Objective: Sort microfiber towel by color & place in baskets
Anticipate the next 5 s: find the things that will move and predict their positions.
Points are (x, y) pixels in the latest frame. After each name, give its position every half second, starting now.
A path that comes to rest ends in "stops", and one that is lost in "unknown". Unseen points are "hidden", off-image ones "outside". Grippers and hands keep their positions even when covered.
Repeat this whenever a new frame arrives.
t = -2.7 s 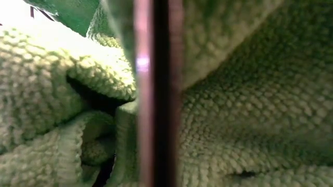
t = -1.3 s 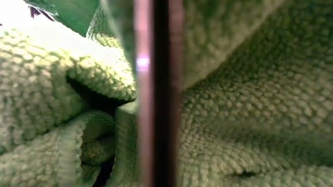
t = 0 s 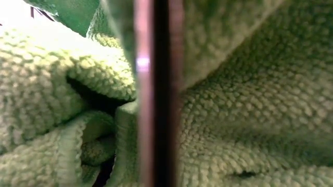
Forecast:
metal wire basket: (159, 94) (159, 94) (159, 94) (159, 94) (161, 94) (165, 94) (230, 94) stops

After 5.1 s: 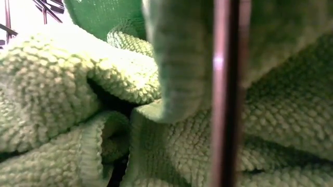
metal wire basket: (228, 94) (228, 94) (228, 94) (220, 94) (237, 94) stops
green microfiber towel: (176, 98) (176, 98) (176, 98) (172, 97) (166, 97) stops

